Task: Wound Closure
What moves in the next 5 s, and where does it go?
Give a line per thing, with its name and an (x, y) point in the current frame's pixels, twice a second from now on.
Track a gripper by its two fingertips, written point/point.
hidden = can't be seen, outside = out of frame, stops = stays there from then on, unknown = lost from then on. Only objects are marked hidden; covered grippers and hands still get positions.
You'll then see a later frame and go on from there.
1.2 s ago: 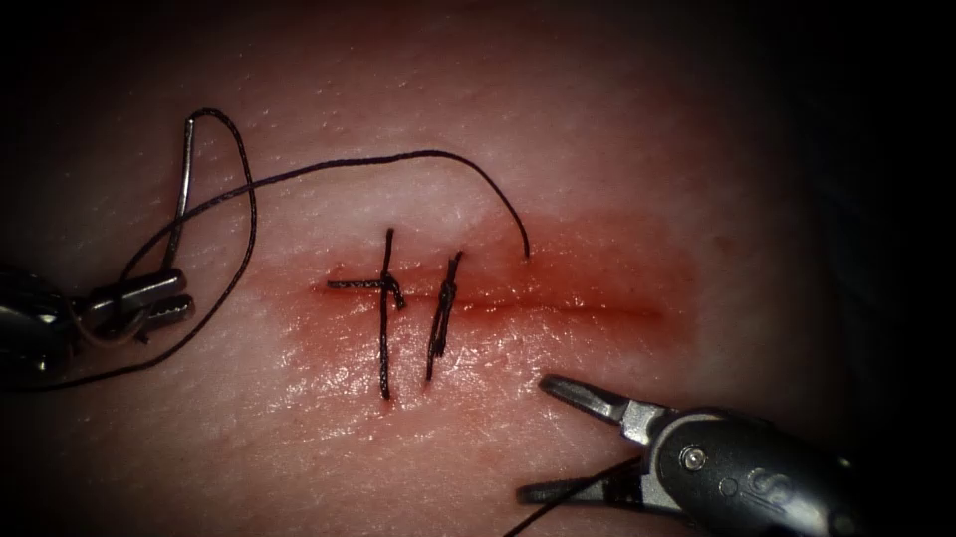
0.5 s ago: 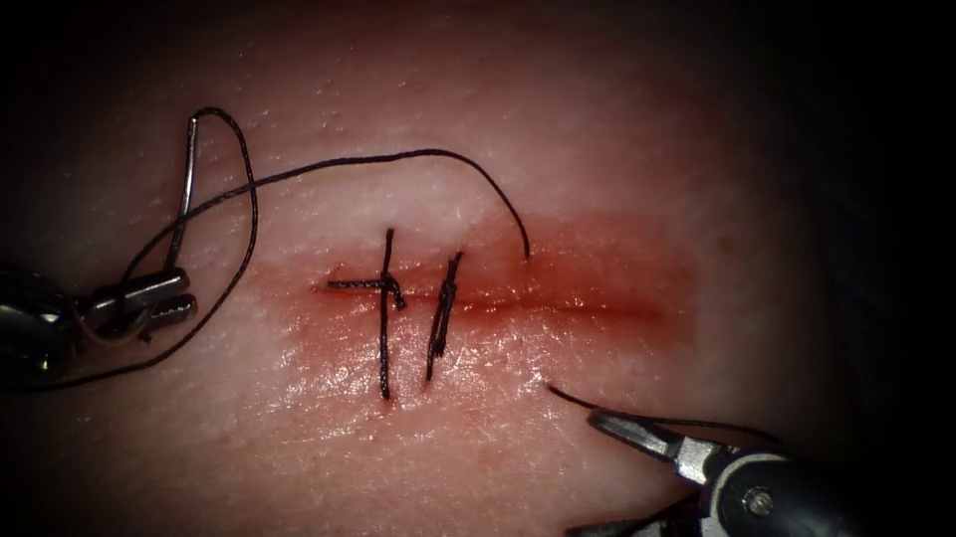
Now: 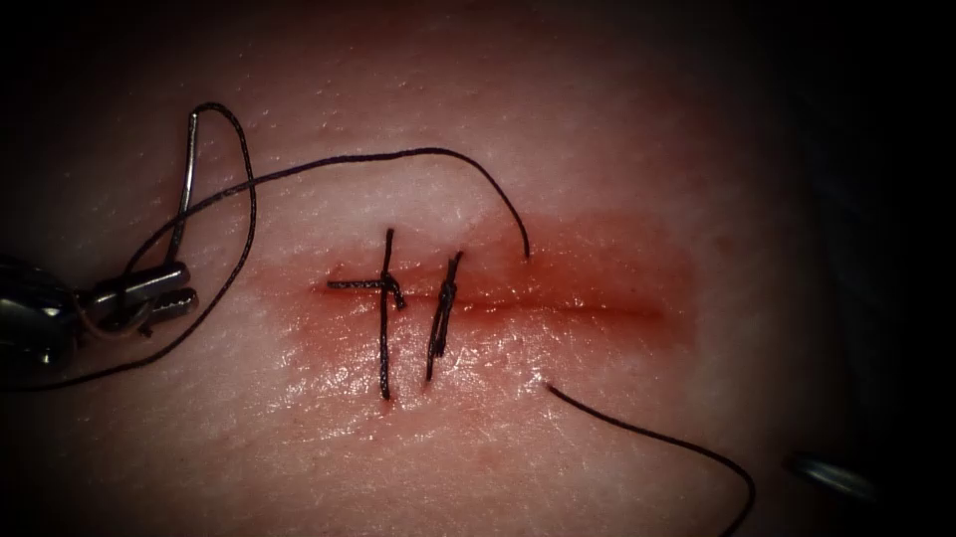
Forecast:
black suture thread: (379, 272) (379, 272) (379, 276) (376, 278) (374, 280) (373, 280) (371, 283) (348, 288) (310, 289) (329, 280) (329, 284)
curved metal suture needle: (182, 200) (182, 198) (182, 207) (172, 211) (167, 213) (166, 216) (168, 216) (176, 211) (184, 207) (176, 206) (175, 205)
left gripper: (188, 272)/(197, 298) (188, 270)/(197, 298) (185, 280)/(194, 307) (174, 284)/(184, 309) (168, 286)/(178, 311) (167, 288)/(178, 313) (170, 288)/(180, 314) (180, 283)/(189, 310) (189, 279)/(197, 305) (181, 277)/(190, 303) (179, 276)/(188, 302)
right gripper: (789, 462)/(777, 535) outside (683, 272)/(689, 403) (619, 298)/(632, 410) (586, 329)/(603, 430) (569, 349)/(586, 449) (556, 378)/(566, 446) (556, 421)/(559, 439) outside outside outside

